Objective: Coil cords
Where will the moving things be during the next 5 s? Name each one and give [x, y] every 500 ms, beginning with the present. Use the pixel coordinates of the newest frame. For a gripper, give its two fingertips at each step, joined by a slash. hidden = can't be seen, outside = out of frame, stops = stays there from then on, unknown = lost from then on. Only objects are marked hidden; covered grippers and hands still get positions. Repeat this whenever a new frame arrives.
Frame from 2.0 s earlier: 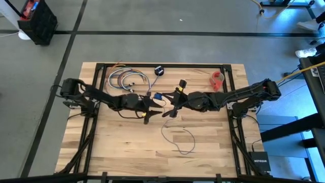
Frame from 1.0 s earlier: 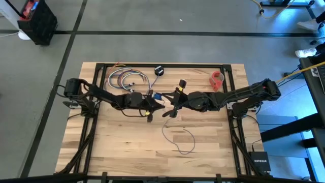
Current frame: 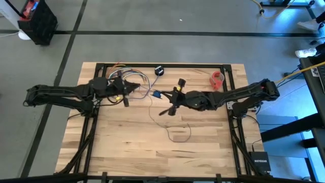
robot's left gripper: [140, 84]/[140, 84] [148, 91]/[148, 91] [156, 93]/[156, 93] [159, 95]/[159, 96] [159, 96]/[159, 101] [157, 94]/[157, 99] [152, 98]/[153, 103] [146, 99]/[146, 104] [133, 90]/[134, 95] [121, 83]/[123, 87] [141, 92]/[141, 97]
robot's right gripper: [162, 93]/[162, 93] [158, 88]/[158, 88] [157, 86]/[157, 86] [157, 86]/[157, 86] [157, 86]/[157, 86] [157, 85]/[157, 85] [155, 82]/[155, 82] stops

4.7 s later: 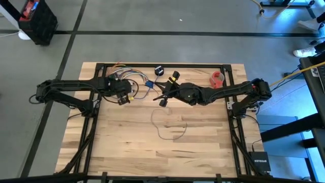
robot's left gripper: [123, 86]/[124, 90] [148, 95]/[149, 100] [156, 100]/[156, 105] [157, 102]/[157, 104] [154, 96]/[154, 97] [148, 93]/[148, 93] [143, 87]/[143, 87] [149, 96]/[149, 96] [145, 87]/[145, 88] [135, 85]/[135, 85] [140, 91]/[140, 91]
robot's right gripper: [155, 82]/[155, 82] [155, 83]/[155, 82] [155, 83]/[155, 83] [155, 83]/[155, 83] [154, 85]/[154, 85] [154, 87]/[154, 87] [153, 92]/[153, 92] [149, 91]/[149, 91] [149, 97]/[149, 97] [156, 91]/[156, 91] [156, 82]/[156, 82]

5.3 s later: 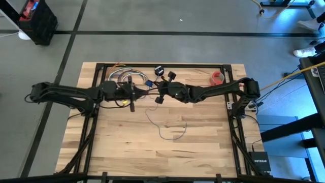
thin gray cord with blue plug: [159, 113] [161, 113] [161, 113] [161, 113] [161, 112] [160, 110] [160, 110] [153, 106] [147, 101] [147, 100] [149, 99]
robot's left gripper: [148, 92]/[148, 92] [156, 96]/[156, 96] [156, 95]/[156, 95] [157, 94]/[157, 94] [157, 94]/[157, 94] [157, 94]/[157, 94] [156, 92]/[156, 92] [137, 78]/[137, 78] [127, 74]/[127, 74] [142, 83]/[142, 83] [150, 88]/[150, 88]
robot's right gripper: [155, 82]/[155, 82] [152, 82]/[152, 82] [152, 80]/[152, 80] [154, 79]/[154, 79] [153, 76]/[153, 75] [153, 72]/[153, 72] [153, 71]/[153, 71] [157, 83]/[157, 83] [151, 84]/[151, 84] [148, 78]/[148, 78] [144, 75]/[144, 75]

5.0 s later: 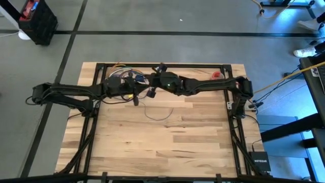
thin gray cord with blue plug: [149, 99] [148, 98] [148, 97] [149, 97] [150, 95] [150, 95] [149, 95] [147, 96] [147, 94] [146, 91] [145, 89]
robot's left gripper: [150, 88]/[150, 88] [149, 86]/[149, 86] [150, 86]/[150, 86] [150, 82]/[150, 82] [150, 82]/[151, 85] [150, 83]/[151, 86] [149, 81]/[149, 81] [135, 76]/[135, 76] [134, 86]/[134, 86] [139, 91]/[139, 93] [139, 84]/[140, 89]
robot's right gripper: [144, 75]/[144, 75] [142, 73]/[142, 73] [142, 71]/[142, 71] [143, 68]/[143, 68] [142, 66]/[142, 66] [142, 66]/[142, 66] [140, 72]/[140, 72] [148, 86]/[148, 86] [151, 77]/[151, 77] [150, 76]/[150, 76] [153, 76]/[153, 76]

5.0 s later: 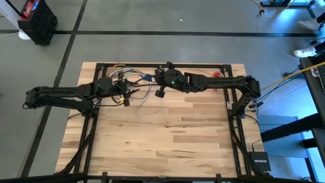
thin gray cord with blue plug: [145, 89] [146, 91] [147, 94] [148, 96] stops
robot's left gripper: [139, 84]/[140, 89] [143, 88]/[144, 92] [149, 90]/[149, 94] [150, 88]/[150, 93] [151, 89]/[151, 94] [151, 90]/[151, 94] [150, 92]/[150, 96] [152, 89]/[152, 94] [151, 88]/[151, 92] [152, 91]/[152, 95] [152, 93]/[152, 93]
robot's right gripper: [153, 76]/[153, 76] [151, 78]/[151, 78] [152, 79]/[152, 79] [152, 79]/[152, 79] [152, 80]/[152, 80] [152, 80]/[152, 80] [152, 80]/[152, 80] [151, 81]/[151, 81] stops

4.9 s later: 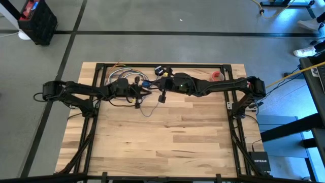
robot's left gripper: [152, 93]/[152, 93] [152, 93]/[152, 93] [152, 93]/[152, 93] [150, 88]/[150, 88] [139, 80]/[139, 80] [140, 83]/[140, 83] [143, 82]/[143, 82] [144, 82]/[144, 82] [145, 82]/[145, 82] [144, 80]/[144, 80] [152, 82]/[152, 83]
robot's right gripper: [151, 82]/[151, 82] [150, 86]/[150, 85] [151, 85]/[151, 85] [151, 83]/[151, 83] [152, 83]/[153, 83] [155, 79]/[155, 78] stops

